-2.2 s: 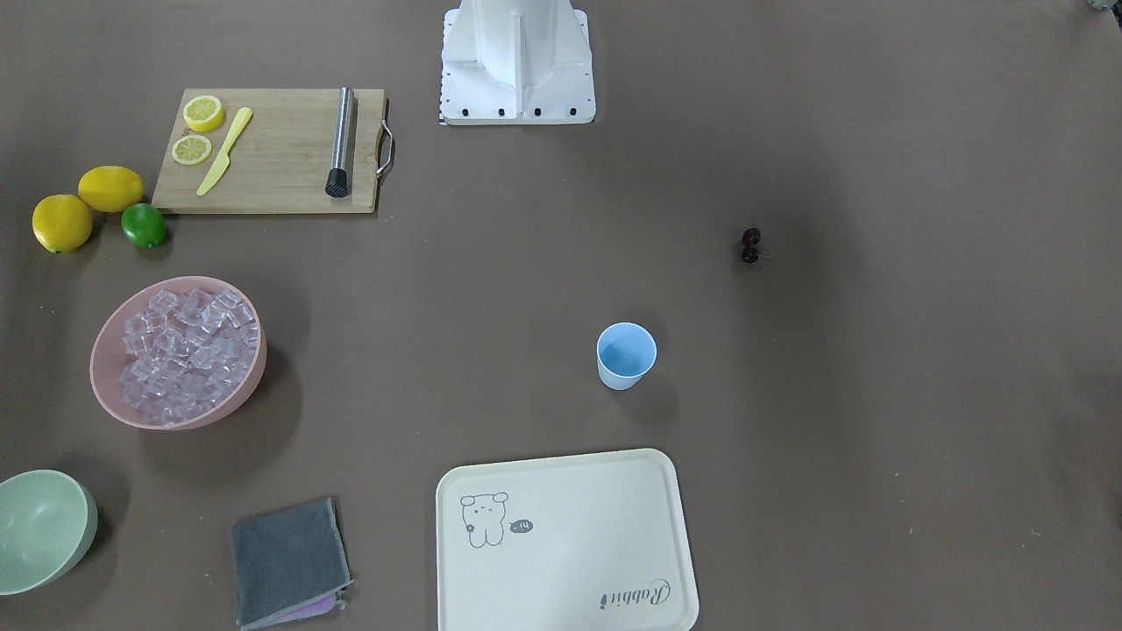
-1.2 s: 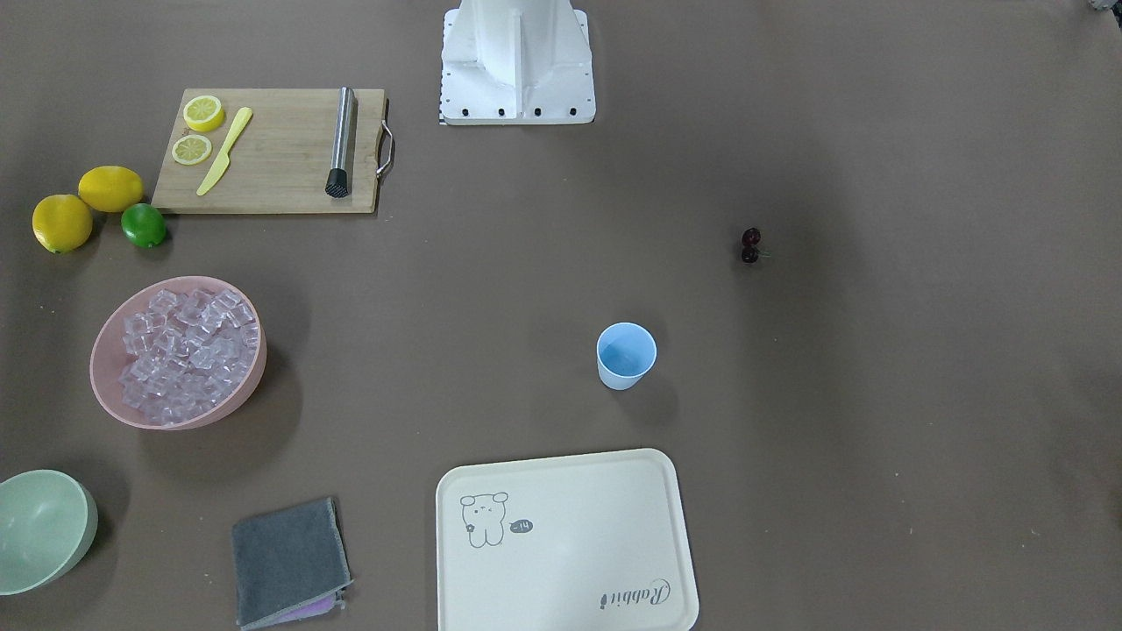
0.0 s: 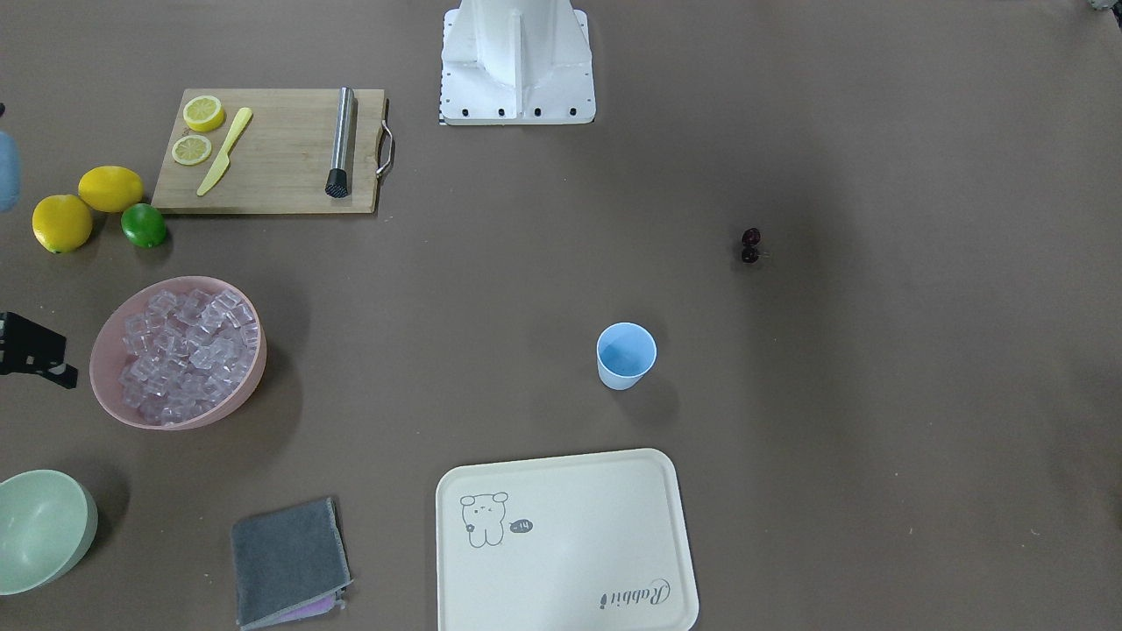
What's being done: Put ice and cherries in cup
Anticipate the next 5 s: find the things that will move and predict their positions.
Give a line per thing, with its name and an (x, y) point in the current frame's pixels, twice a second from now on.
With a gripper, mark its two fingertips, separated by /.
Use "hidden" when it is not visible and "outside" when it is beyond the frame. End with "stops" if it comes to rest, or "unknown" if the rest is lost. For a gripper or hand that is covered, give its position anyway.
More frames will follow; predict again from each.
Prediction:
clear ice cube: (203, 358) (203, 358) (203, 358) (203, 358) (203, 358) (203, 359) (201, 364) (199, 367) (255, 364) (325, 358) (457, 340)
robot's right gripper: (75, 382)/outside (199, 365)/(126, 397) (234, 357)/(167, 388) (237, 351)/(174, 381) (235, 352)/(180, 379) (226, 360)/(195, 374) (220, 363)/(203, 371) (216, 365)/(198, 373) (236, 373)/(218, 381) (434, 339)/(414, 345) (586, 308)/(568, 313)

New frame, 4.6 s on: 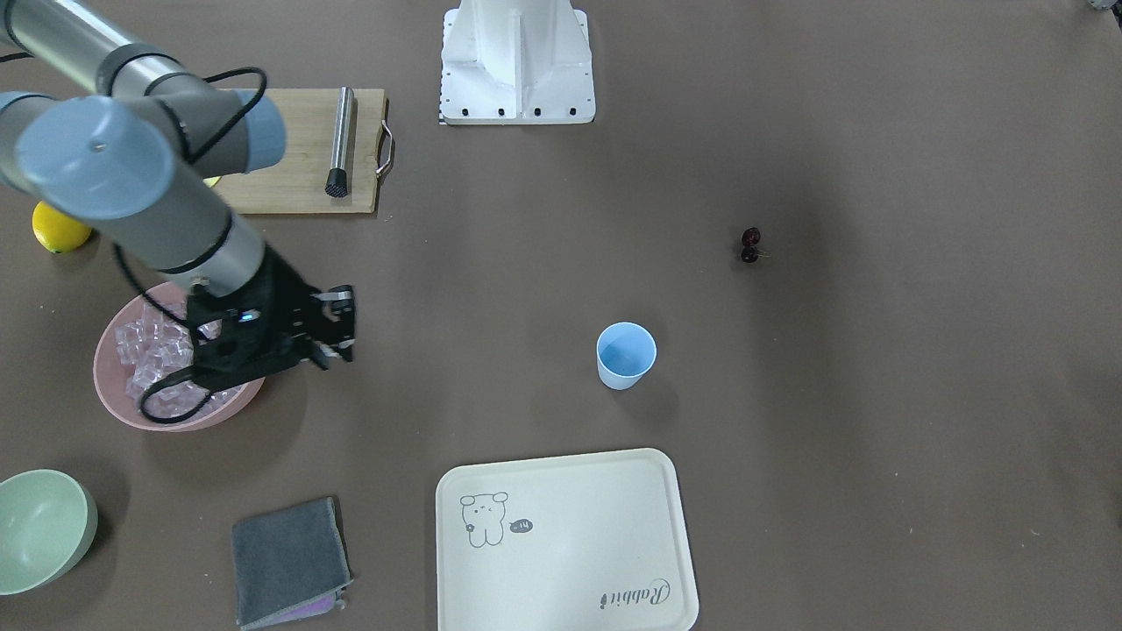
clear ice cube: (335, 358) (475, 337) (607, 318) (609, 325) (611, 332) (618, 354) (622, 366) stops
robot's right gripper: (461, 332)/(442, 338) (595, 309)/(577, 313) (619, 327)/(601, 330) (620, 337)/(602, 340) (623, 343)/(605, 347) (623, 347)/(599, 352) (620, 353)/(586, 360) (420, 392)/(370, 408) (249, 381)/(192, 411) (243, 362)/(187, 392) (245, 356)/(190, 385)

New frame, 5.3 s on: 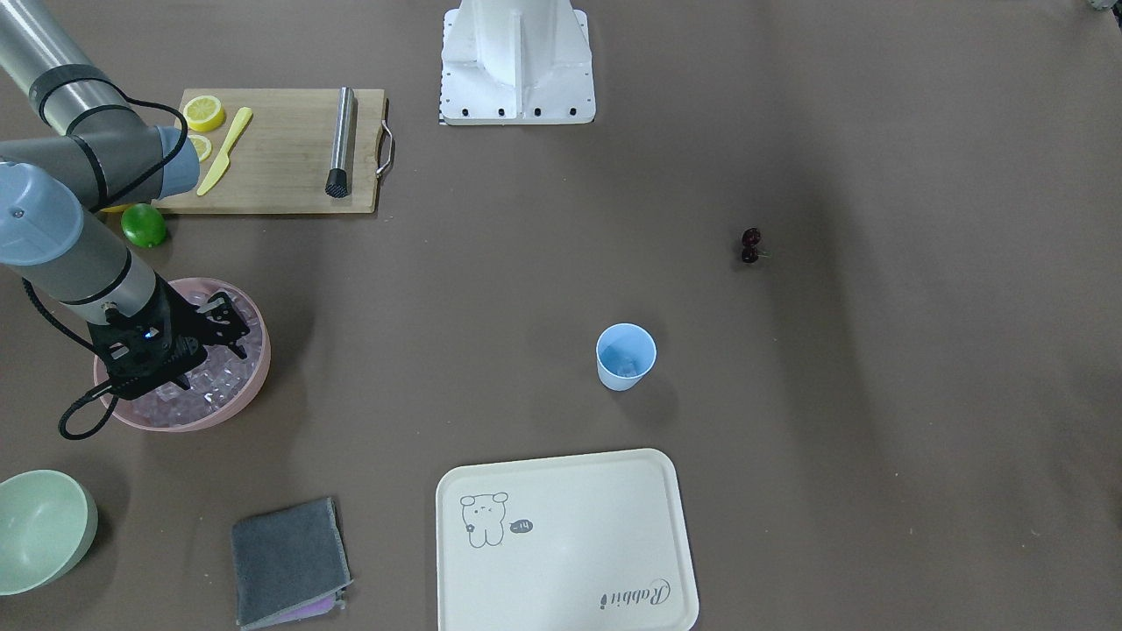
clear ice cube: (207, 375) (208, 373) (212, 371) (259, 356) (320, 339) (480, 307) (553, 320) (621, 332) (629, 344) (626, 363) (626, 363)
robot's right gripper: (243, 357)/(191, 384) (232, 363)/(197, 383) (224, 369)/(205, 380) (228, 367)/(211, 376) (368, 329)/(350, 338) (596, 304)/(578, 310) (625, 333)/(609, 337) (631, 334)/(615, 338) (636, 342)/(620, 347) (641, 344)/(610, 353) (544, 347)/(471, 374)

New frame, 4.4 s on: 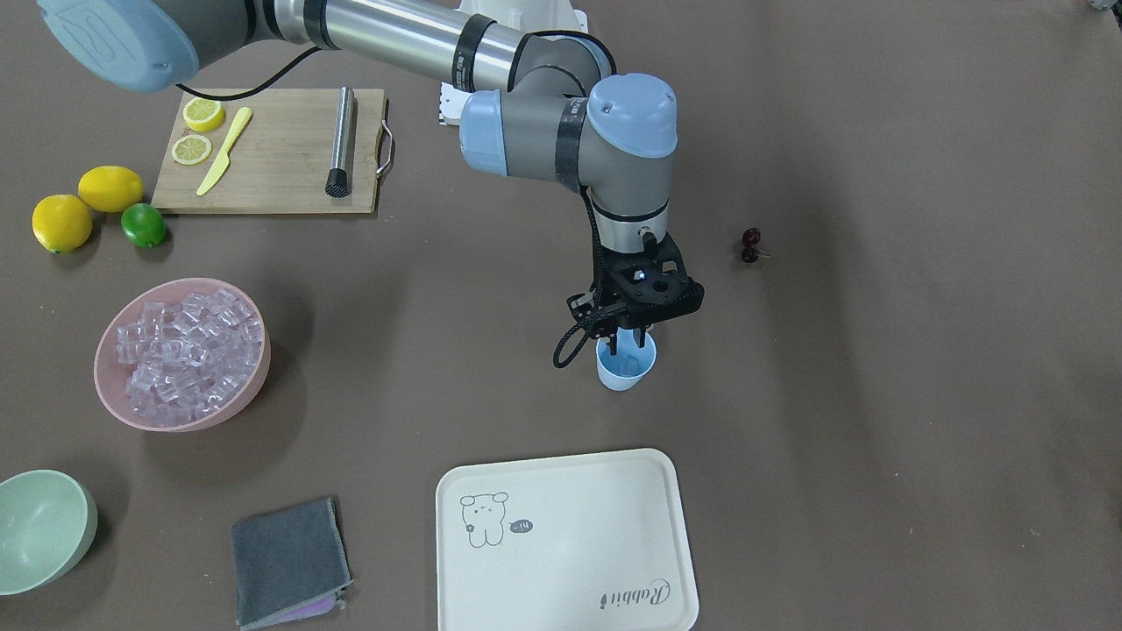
clear ice cube: (182, 363) (182, 363) (182, 363) (182, 363) (182, 363) (179, 365) (180, 367) (185, 368) (204, 360) (236, 345) (378, 334)
robot's right gripper: (638, 345)/(614, 352) (579, 344)/(507, 369) (313, 351)/(235, 384) (210, 330)/(133, 361) (220, 339)/(146, 369) (216, 352)/(145, 383) (217, 354)/(148, 383) (205, 365)/(176, 378) (202, 366)/(182, 375) (225, 351)/(205, 360) (383, 310)/(362, 318)

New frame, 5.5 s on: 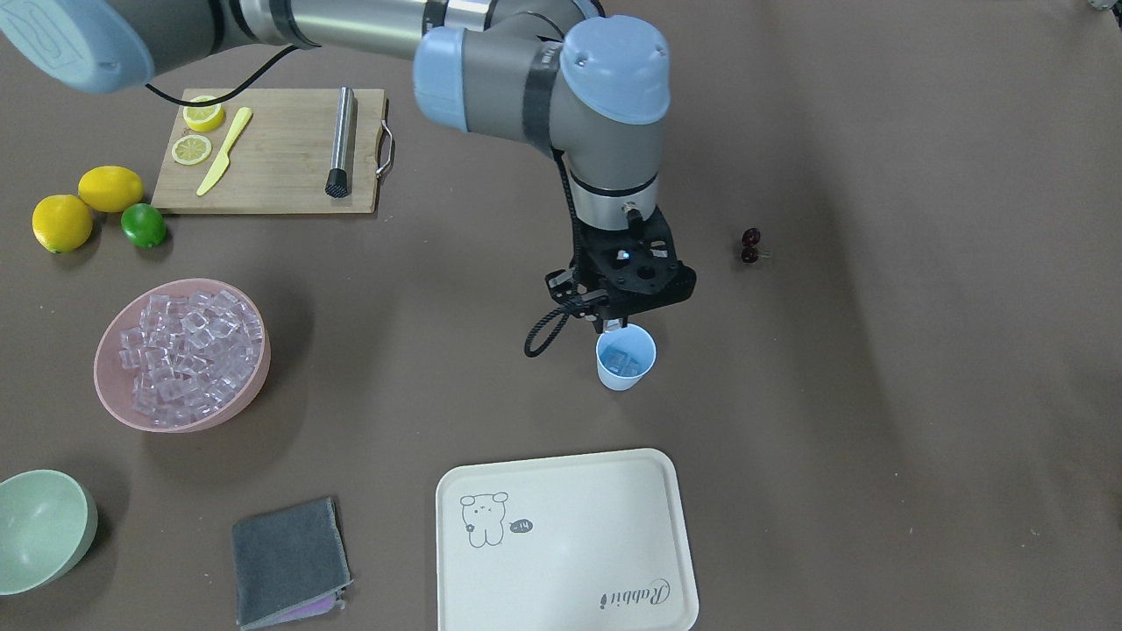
clear ice cube: (612, 326) (624, 335) (634, 344) (631, 346) (627, 350) (622, 357) stops
robot's left gripper: outside outside outside outside outside outside outside/(1074, 280) (983, 280)/(920, 266) (837, 280)/(776, 261) (791, 268)/(732, 251) (794, 256)/(738, 244)
robot's right gripper: (619, 323)/(600, 328) (644, 343)/(625, 348) (644, 344)/(626, 349) (636, 349)/(618, 354) (637, 347)/(616, 353) (652, 341)/(596, 355) (480, 357)/(406, 384) (118, 328)/(33, 361) outside outside outside

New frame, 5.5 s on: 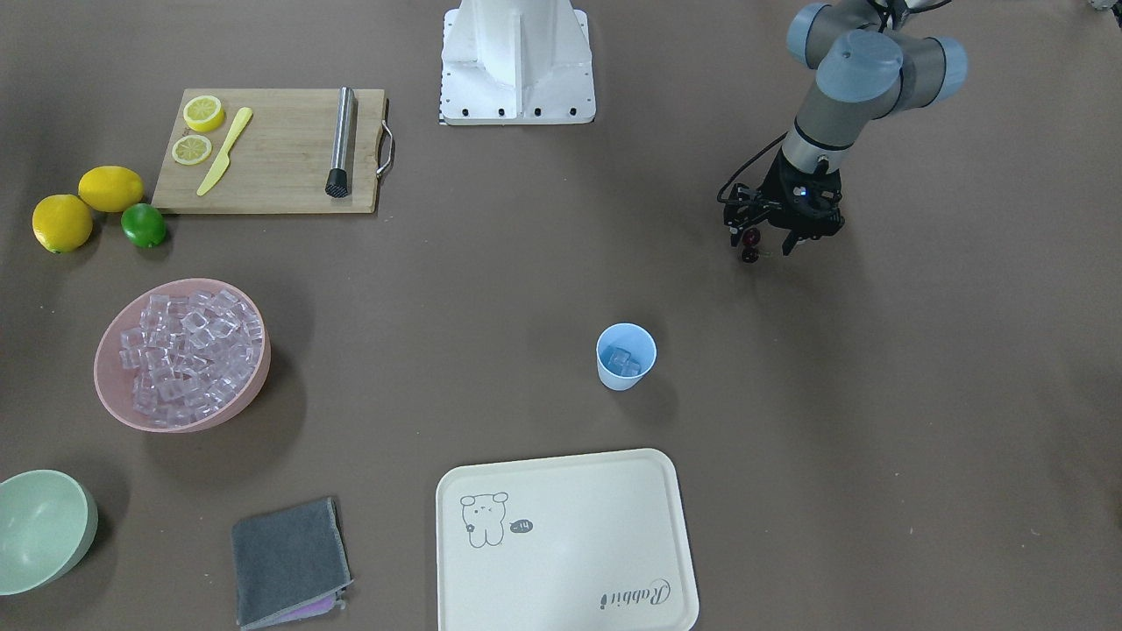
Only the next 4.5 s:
dark red cherries: (750, 245) (751, 247) (753, 248) (754, 249) (709, 254) (666, 272) (636, 315) (633, 334) (630, 352) (626, 352)
robot's left gripper: (783, 249)/(733, 240) (772, 253)/(741, 248) (765, 252)/(748, 250) (759, 251)/(750, 250) (723, 247)/(714, 244) (660, 261)/(650, 259) (643, 323)/(632, 321) (638, 356)/(627, 354) (641, 349)/(631, 347) (637, 341)/(627, 339)

